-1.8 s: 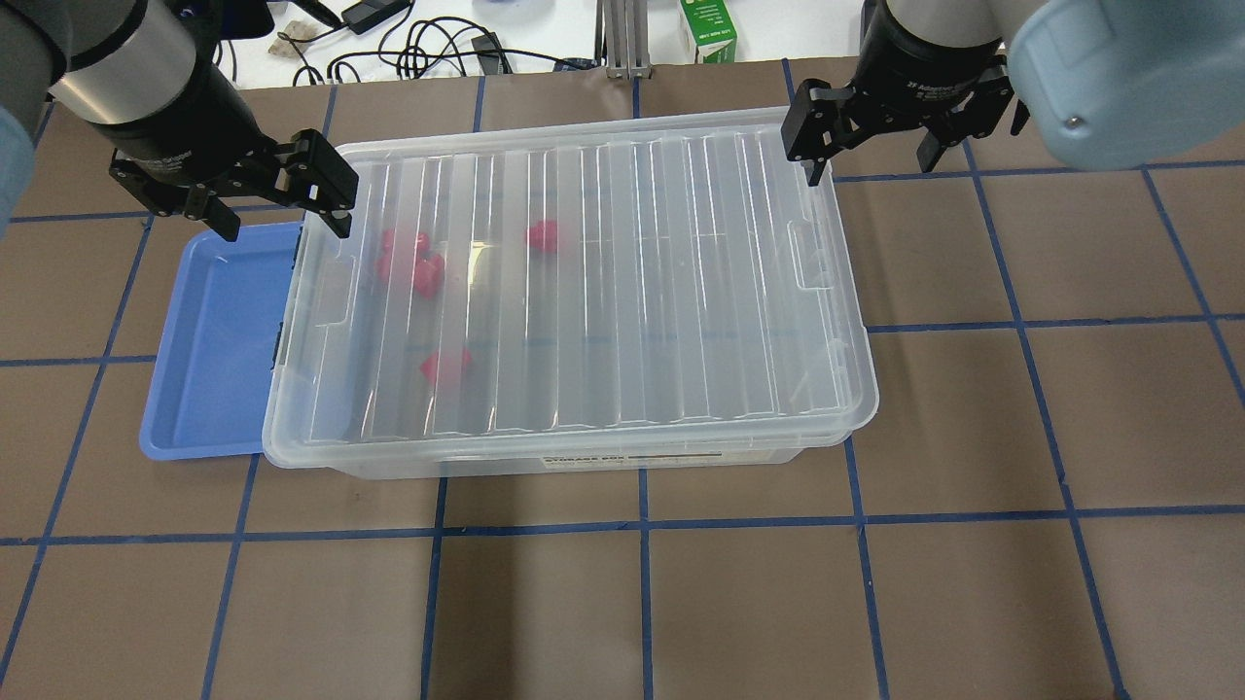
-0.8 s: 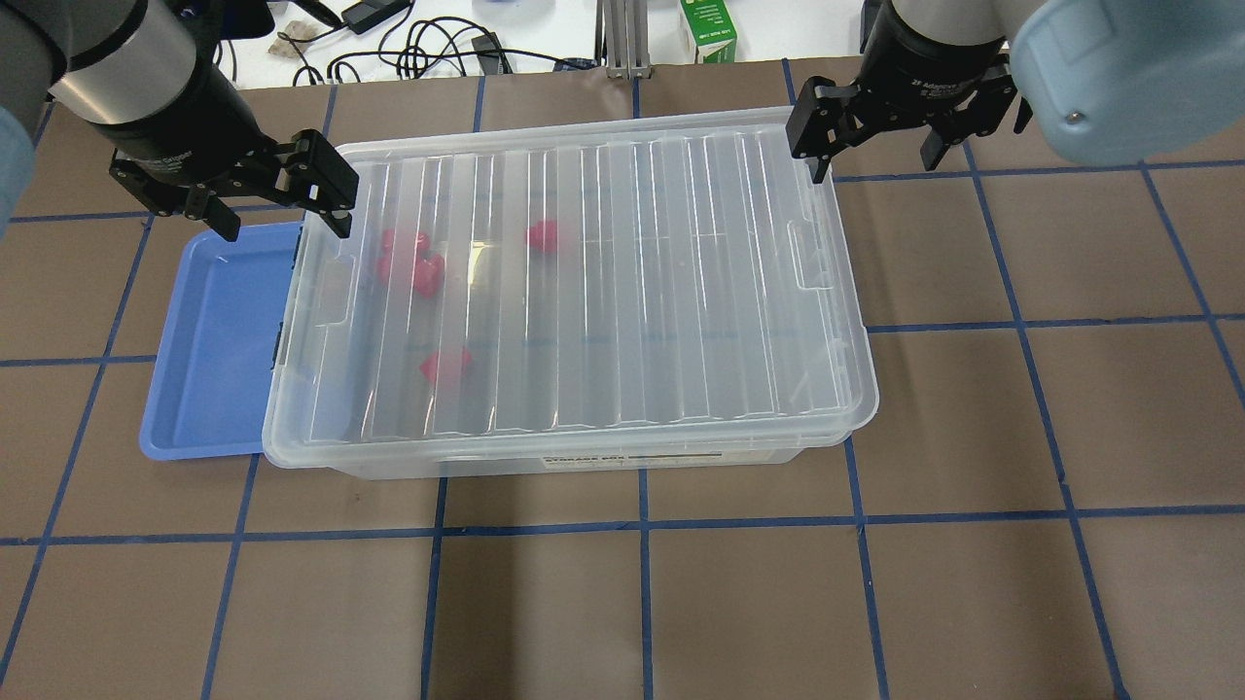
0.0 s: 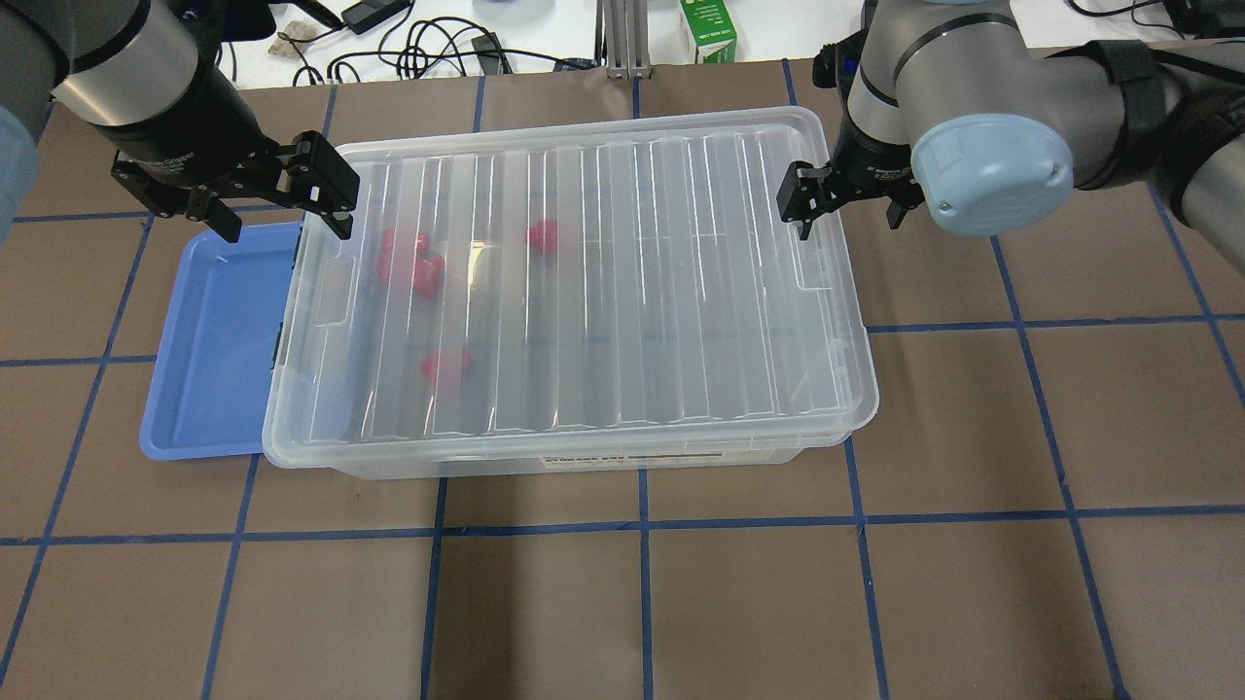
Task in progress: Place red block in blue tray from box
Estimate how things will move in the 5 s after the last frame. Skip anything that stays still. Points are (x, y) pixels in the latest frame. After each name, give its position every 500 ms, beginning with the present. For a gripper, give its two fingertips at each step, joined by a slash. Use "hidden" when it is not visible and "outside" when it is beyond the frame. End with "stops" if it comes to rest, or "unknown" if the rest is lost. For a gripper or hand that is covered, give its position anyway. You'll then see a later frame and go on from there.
clear plastic box lid: (572, 280) (588, 278) (648, 274) (714, 269) (756, 266) (764, 266) stops
robot's left gripper: (243, 233)/(345, 230) (245, 235)/(347, 231) (245, 234)/(347, 231) (248, 237)/(349, 233) (286, 249)/(379, 244) (349, 282)/(433, 280) (383, 334)/(457, 336) (397, 367)/(468, 365) (403, 371)/(471, 369) (407, 370)/(475, 367) (408, 362)/(473, 362)
robot's right gripper: (807, 229)/(890, 220) (839, 244)/(921, 237) (893, 240)/(975, 231) (975, 232)/(1058, 221) (1025, 231)/(1109, 219) (1029, 219)/(1114, 208) (1033, 148)/(1132, 139) (941, 164)/(1051, 162) (841, 178)/(949, 181) (829, 179)/(934, 183) (828, 179)/(933, 183)

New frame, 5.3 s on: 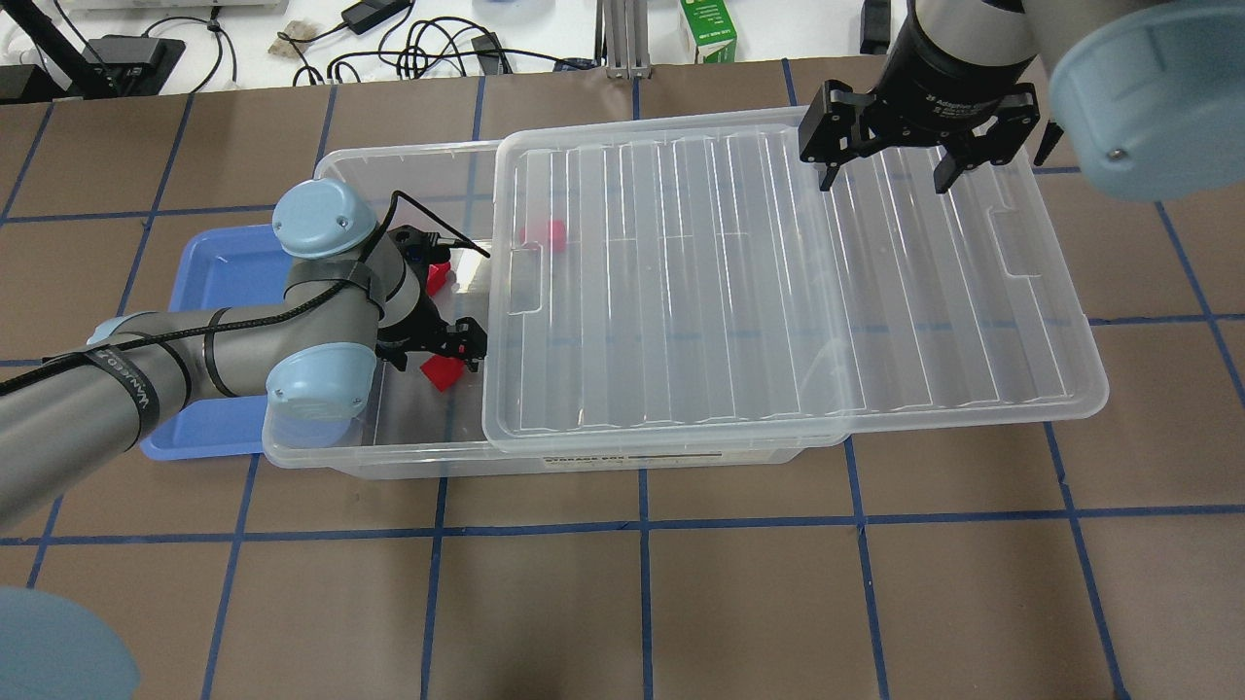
clear plastic box lid: (772, 266) (772, 266) (772, 266) (772, 266) (772, 266) (772, 266) (772, 266) (768, 267) (711, 269) (640, 275) (592, 279)
red block: (444, 367) (444, 367) (441, 369) (433, 361) (391, 323) (258, 263) (237, 310) (231, 345) (249, 350) stops
robot's left gripper: (408, 364)/(473, 364) (419, 369)/(467, 369) (422, 368)/(464, 368) (429, 364)/(454, 365) (393, 319)/(419, 319) (253, 262)/(283, 260) (197, 307)/(223, 306) (225, 341)/(248, 341) (194, 315)/(248, 313) (149, 244)/(225, 238) (228, 208)/(318, 202)
robot's right gripper: (828, 180)/(934, 183) (829, 179)/(934, 183) (839, 178)/(944, 178) (946, 157)/(1049, 151) (1081, 160)/(1182, 149) (1116, 226)/(1204, 216) (1074, 270)/(1152, 261) (1059, 269)/(1137, 260) (1004, 263)/(1083, 255) (926, 262)/(1005, 255) (869, 265)/(949, 259)

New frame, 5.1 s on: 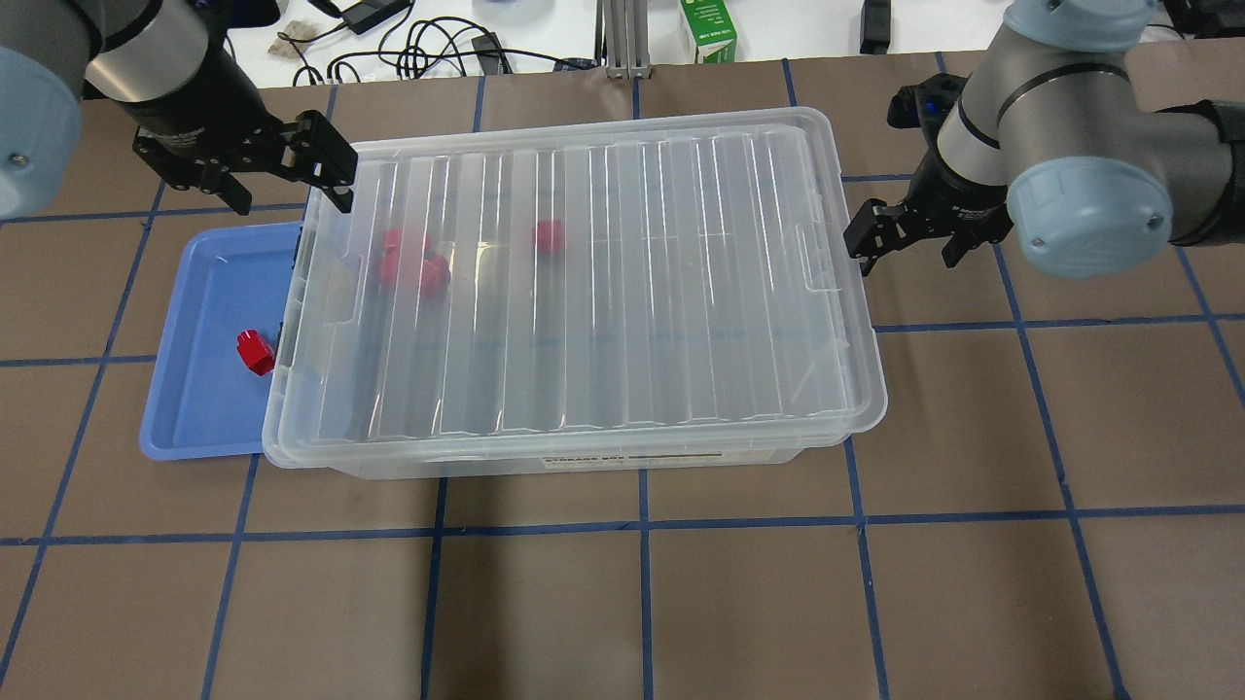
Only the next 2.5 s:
robot's left gripper: (249, 208)/(342, 204) (295, 222)/(390, 216) (289, 233)/(386, 229) stops
robot's right gripper: (865, 265)/(945, 259) (878, 230)/(963, 222) (862, 175)/(967, 168) (839, 192)/(944, 182) stops

